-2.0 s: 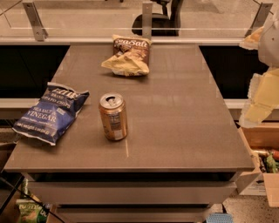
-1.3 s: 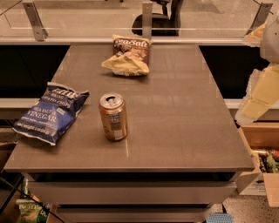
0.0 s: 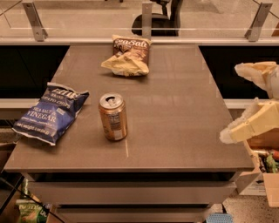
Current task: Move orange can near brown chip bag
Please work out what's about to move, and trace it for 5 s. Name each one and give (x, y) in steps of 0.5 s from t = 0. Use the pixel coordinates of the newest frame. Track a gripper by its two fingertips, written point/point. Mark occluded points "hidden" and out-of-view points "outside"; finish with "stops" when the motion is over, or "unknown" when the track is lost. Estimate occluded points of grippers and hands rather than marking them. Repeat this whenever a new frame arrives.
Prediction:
robot gripper: (221, 137)/(236, 68) (207, 136)/(223, 65) (203, 135)/(219, 64) (200, 134)/(217, 63) (191, 138)/(207, 69) (174, 145)/(191, 78) (157, 148)/(175, 84) (144, 144)/(161, 84) (132, 140)/(148, 83) (122, 140)/(136, 83) (112, 145)/(125, 86)

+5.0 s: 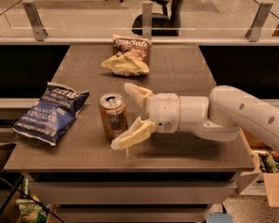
orange can: (113, 117) (113, 117) (110, 120) (107, 123) (107, 124) (105, 123) (103, 118) (108, 103) (114, 89) (126, 74) (138, 60)
robot gripper: (112, 145)/(125, 86) (103, 151)/(116, 89) (96, 142)/(107, 95) (92, 131)/(102, 101) (91, 128)/(101, 102) (90, 128)/(100, 102) (88, 124)/(98, 97) (92, 108)/(101, 81) (98, 92)/(106, 67) (111, 76)/(118, 53) (123, 60)/(130, 40)

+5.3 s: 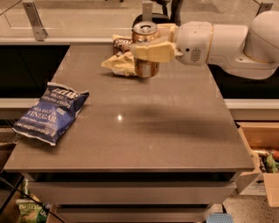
orange can: (146, 50) (149, 48) (151, 46) (157, 40) (162, 35) (166, 31) (167, 32) (168, 34) (169, 38) (169, 43) (167, 54)
robot gripper: (131, 49)/(138, 31) (134, 46)/(140, 29) (136, 44)/(143, 27) (142, 37)/(148, 23) (148, 31)/(154, 19) (153, 27)/(158, 16) (155, 28)/(160, 17) (157, 30)/(162, 20) (158, 35)/(163, 25) (159, 41)/(164, 31) (157, 51)/(162, 42)

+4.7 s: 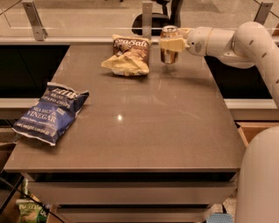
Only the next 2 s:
orange can: (170, 45) (167, 54) (166, 54) (165, 53) (163, 53)
robot gripper: (159, 43)/(164, 33) (157, 51)/(162, 42) (156, 51)/(161, 42) (154, 51)/(160, 42) (153, 51)/(158, 42)

